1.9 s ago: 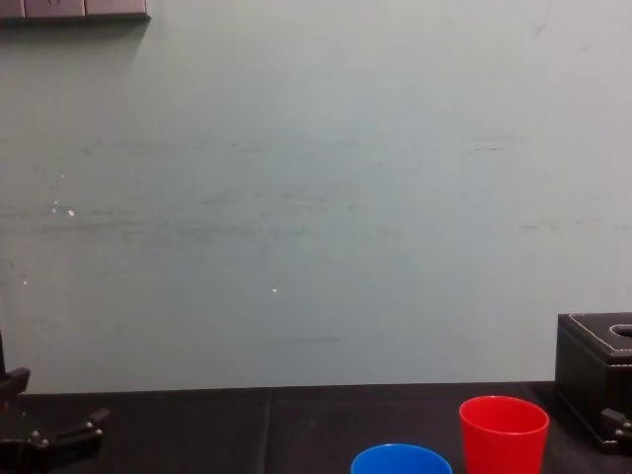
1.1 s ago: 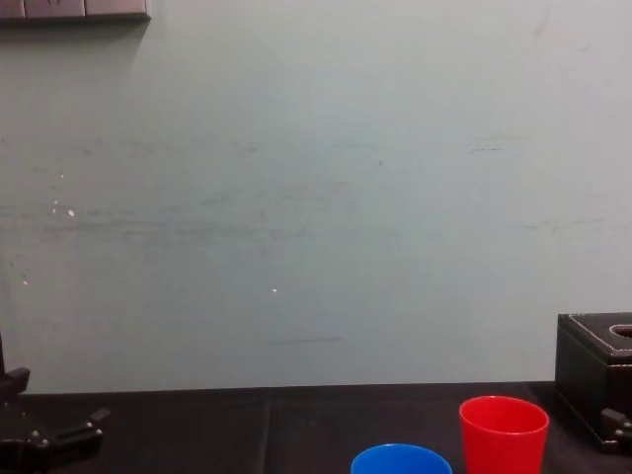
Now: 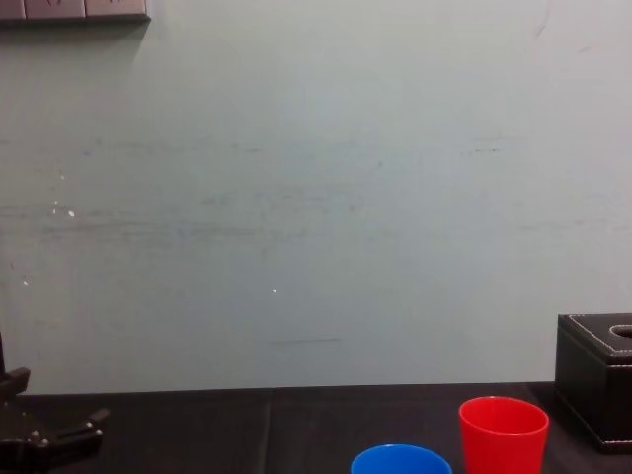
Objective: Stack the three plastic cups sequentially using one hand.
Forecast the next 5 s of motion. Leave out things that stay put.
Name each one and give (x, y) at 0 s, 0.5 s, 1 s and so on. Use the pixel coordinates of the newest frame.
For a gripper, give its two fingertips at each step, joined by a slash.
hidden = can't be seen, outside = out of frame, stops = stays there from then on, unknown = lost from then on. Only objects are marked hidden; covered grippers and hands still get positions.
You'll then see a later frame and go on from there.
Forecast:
purple plastic cup: hidden hidden hidden hidden hidden hidden (574, 454) (537, 367) (510, 324) (506, 344) (504, 380)
right gripper: outside outside outside outside outside outside outside outside (465, 314)/(510, 288) (462, 334)/(507, 309) (460, 348)/(508, 320)

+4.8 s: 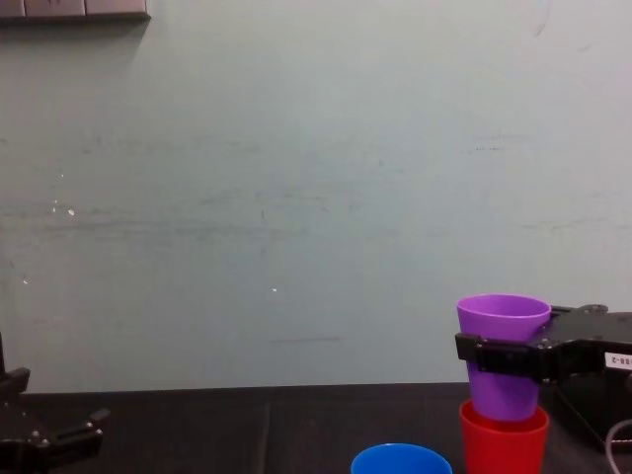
purple plastic cup: (504, 356) (504, 416) (505, 440) stops
blue plastic cup: (401, 470) (401, 470) (401, 470) (401, 470) (401, 470) (401, 470) (399, 469) (397, 467) (397, 457) (418, 386) (474, 341)
right gripper: (461, 347)/(506, 321) (458, 350)/(511, 318) (460, 358)/(518, 320) (470, 399)/(529, 365) (475, 472)/(536, 463) (416, 472)/(482, 472) (386, 472)/(453, 470) (363, 472)/(431, 465) (366, 472)/(422, 445) (386, 389)/(444, 351) (444, 332)/(498, 300)

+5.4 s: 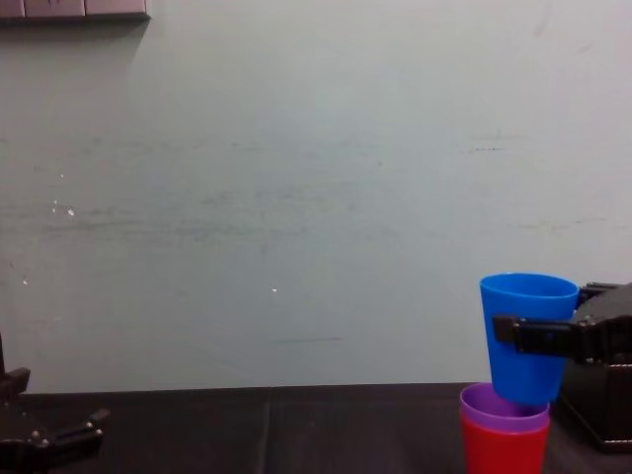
blue plastic cup: (528, 337) (523, 348) (515, 355) (509, 380) (511, 391) (507, 427) stops
right gripper: (499, 329)/(549, 299) (495, 339)/(544, 309) (485, 347)/(534, 317) (479, 375)/(528, 344) (482, 386)/(531, 354) (477, 388)/(539, 351) (525, 389)/(577, 353) (574, 390)/(614, 355) (605, 409)/(630, 373) (609, 425)/(630, 388) (613, 440)/(630, 403)

